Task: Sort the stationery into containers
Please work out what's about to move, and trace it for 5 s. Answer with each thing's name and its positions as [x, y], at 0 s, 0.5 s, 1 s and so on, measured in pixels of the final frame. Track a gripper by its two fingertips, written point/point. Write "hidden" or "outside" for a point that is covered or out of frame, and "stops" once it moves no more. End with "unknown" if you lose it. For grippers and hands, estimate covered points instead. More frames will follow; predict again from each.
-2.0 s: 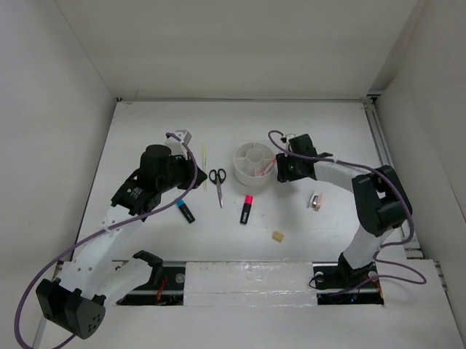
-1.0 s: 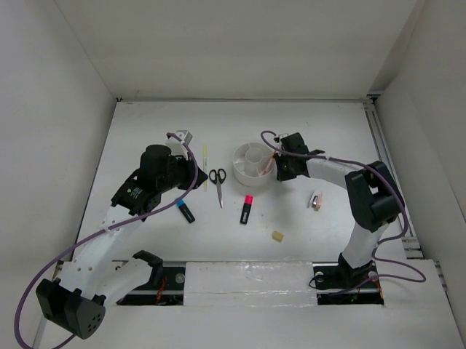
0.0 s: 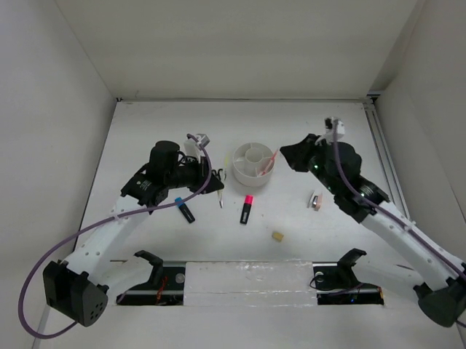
thin yellow pen: [223, 178] [238, 187] [239, 187] [239, 187] stops
robot's left gripper: [223, 185]/[224, 185] [236, 196]/[236, 197] [237, 196]/[238, 197] [236, 195]/[236, 196] [235, 195]/[236, 195] [235, 194]/[236, 195] stops
robot's right gripper: [283, 147]/[284, 147] [262, 147]/[262, 147] [259, 144]/[259, 145] [255, 149]/[255, 149] [251, 151]/[251, 151] [249, 152]/[249, 152] [249, 151]/[249, 151] [249, 150]/[250, 149] [249, 150]/[249, 150] [247, 151]/[248, 151] [246, 153]/[247, 153]

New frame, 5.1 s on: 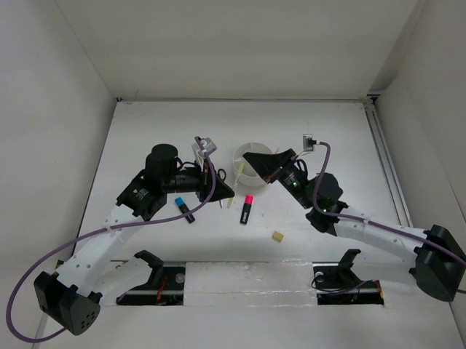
thin yellow pen: [236, 185] [233, 185] [230, 183] [230, 184] [231, 182] [230, 168] [237, 154] [270, 144] [270, 142] [270, 150] [270, 158]
robot's left gripper: [233, 191]/[234, 192] [231, 191]/[232, 192] [228, 189]/[229, 190] [228, 189]/[229, 190] [229, 189]/[229, 190] [229, 177]/[229, 178] [234, 164]/[235, 164] [268, 156]/[269, 157] [268, 146]/[269, 146] [267, 154]/[268, 155] [265, 162]/[266, 162]
robot's right gripper: [245, 154]/[245, 153] [238, 159]/[239, 159] [235, 158]/[235, 157] [234, 158]/[234, 158] [233, 160]/[234, 159] [227, 177]/[229, 175] [259, 172]/[266, 165] [313, 169]/[324, 165] [314, 176]/[327, 173] [312, 178]/[326, 175] [312, 181]/[326, 178]

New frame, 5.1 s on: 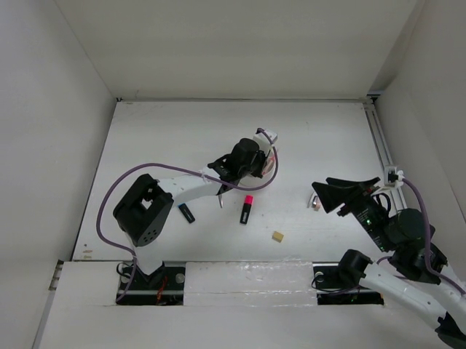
black highlighter with blue cap: [185, 210] [185, 210] [185, 210] [185, 210] [185, 210] [185, 210] [185, 210] [185, 210] [186, 210] [212, 201] [239, 193]
robot's left gripper: [265, 162]/[266, 163] [260, 164]/[266, 168] [258, 152]/[277, 164] [231, 132]/[260, 134] [168, 163]/[195, 150] [167, 199]/[190, 182] [172, 216]/[193, 199] [177, 223]/[194, 210] [188, 214]/[191, 212] [221, 198]/[225, 198] [250, 202]/[254, 203]
robot's right gripper: [313, 182]/[326, 178] [314, 182]/[327, 178] [312, 182]/[327, 177] [295, 184]/[319, 187] [291, 191]/[316, 195] [278, 196]/[302, 196] [271, 195]/[294, 193] [271, 197]/[293, 193] [275, 195]/[294, 190] [261, 192]/[279, 184] [250, 181]/[269, 174]

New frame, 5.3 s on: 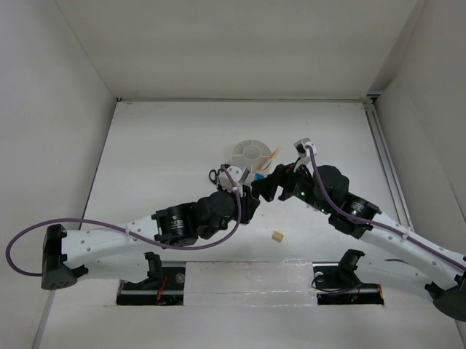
black highlighter with blue cap: [256, 188] [254, 187] [270, 153] [266, 136] [263, 131] [262, 138] [261, 148] stops
robot's left gripper: [253, 198]/[258, 200] [253, 197]/[258, 199] [230, 198]/[257, 208] [200, 202]/[228, 207] [199, 201]/[225, 206] [200, 202]/[227, 207] [203, 202]/[230, 207] [231, 212]/[258, 221] [238, 209]/[263, 217] [240, 210]/[254, 213] [244, 218]/[248, 220]
robot's right gripper: [252, 182]/[267, 175] [250, 181]/[251, 180] [265, 144]/[269, 142] [264, 123]/[267, 121] [258, 124]/[261, 122] [257, 132]/[261, 129] [255, 133]/[270, 121] [286, 123]/[311, 116] [296, 149]/[320, 140] [294, 154]/[317, 145] [289, 154]/[312, 146]

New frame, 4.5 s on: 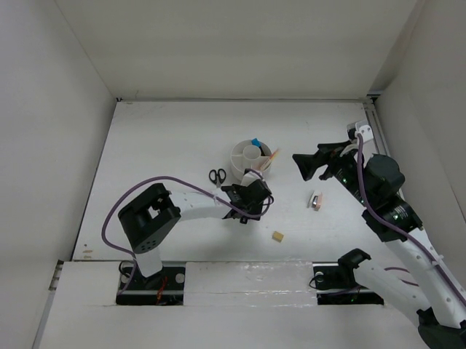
black highlighter with pink cap: [246, 209] hidden [249, 194] [249, 191] [250, 181] [264, 136] [263, 132] [263, 140] [263, 149] stops
robot's left gripper: [240, 210]/[254, 213] [244, 218]/[248, 220] [247, 197]/[252, 199] [247, 192]/[251, 194] [238, 189]/[261, 201] [221, 193]/[248, 203] [200, 191]/[226, 199] [205, 193]/[232, 203] [205, 193]/[232, 202] [204, 194]/[232, 200] [222, 209]/[250, 214]
robot's right gripper: [294, 154]/[317, 145] [289, 154]/[312, 146] [263, 175]/[277, 165] [244, 183]/[256, 176] [243, 181]/[246, 179] [261, 120]/[265, 118] [257, 130]/[260, 128] [256, 136]/[263, 130] [259, 126]/[277, 113] [284, 125]/[312, 120] [296, 159]/[323, 156]

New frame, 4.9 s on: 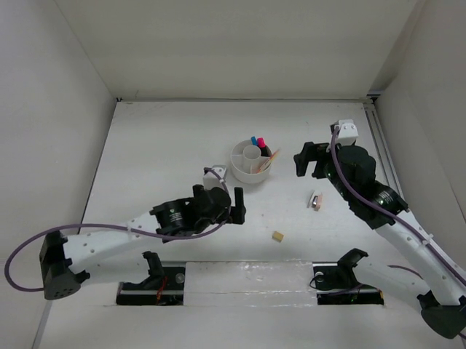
small tan eraser: [277, 236] hidden hidden hidden [264, 212] [255, 210] [258, 213] hidden [256, 209] hidden hidden
robot's left gripper: [218, 206]/[245, 210] [259, 223]/[284, 235] [270, 231]/[289, 243] [279, 235]/[282, 237] [266, 215]/[270, 219] [253, 208]/[258, 212] [256, 210]/[260, 215] [255, 210]/[259, 214] [255, 206]/[259, 211] [239, 170]/[243, 172] [227, 129]/[232, 129]
robot's right gripper: [296, 155]/[323, 152] [307, 164]/[335, 164] [306, 168]/[332, 167] [306, 169]/[332, 167] [291, 172]/[312, 167] [273, 191]/[282, 179] [261, 204]/[268, 195] [250, 212]/[255, 204] [254, 200]/[266, 189] [280, 168]/[300, 159] [284, 175]/[304, 163]

